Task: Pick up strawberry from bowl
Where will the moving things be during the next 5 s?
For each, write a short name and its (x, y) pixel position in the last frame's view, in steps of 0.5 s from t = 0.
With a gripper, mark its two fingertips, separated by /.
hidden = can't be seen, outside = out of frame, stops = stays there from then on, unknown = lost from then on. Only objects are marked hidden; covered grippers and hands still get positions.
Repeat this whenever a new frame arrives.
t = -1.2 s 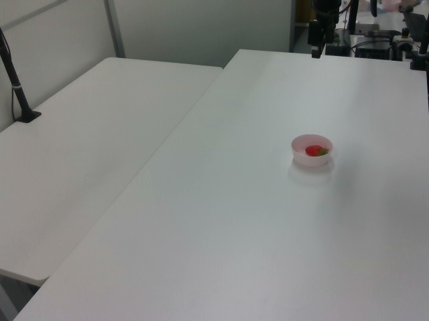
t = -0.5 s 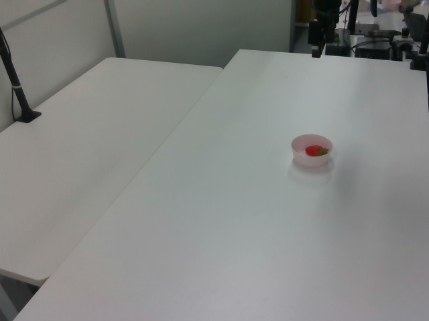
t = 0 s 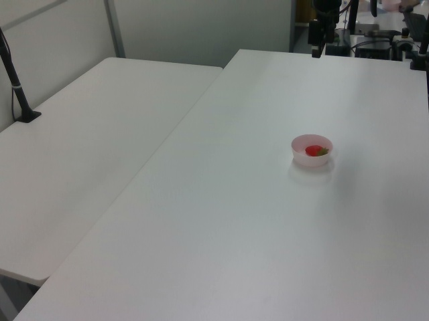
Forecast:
red strawberry: (316, 151) (316, 151) (316, 151) (316, 151) (316, 151) (314, 149) (310, 145) (311, 123) (309, 103) (307, 111) (309, 114)
gripper: (329, 43)/(316, 57) (335, 62)/(323, 76) (336, 104)/(321, 119) (325, 132)/(306, 144) (324, 142)/(306, 153) (322, 151)/(306, 161) (316, 149)/(305, 156) (316, 125)/(305, 132) (314, 99)/(306, 106) (312, 114)/(305, 120) (308, 100)/(295, 112)

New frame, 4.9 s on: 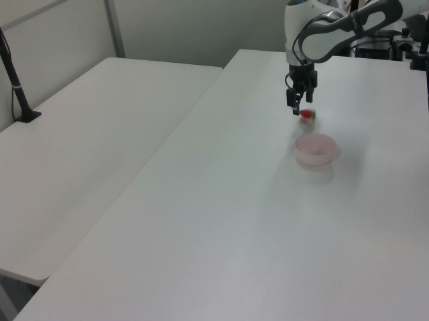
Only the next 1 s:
red strawberry: (307, 114) (319, 111) (323, 108)
gripper: (309, 103)/(297, 114) (301, 78)/(288, 92) (314, 55)/(303, 71)

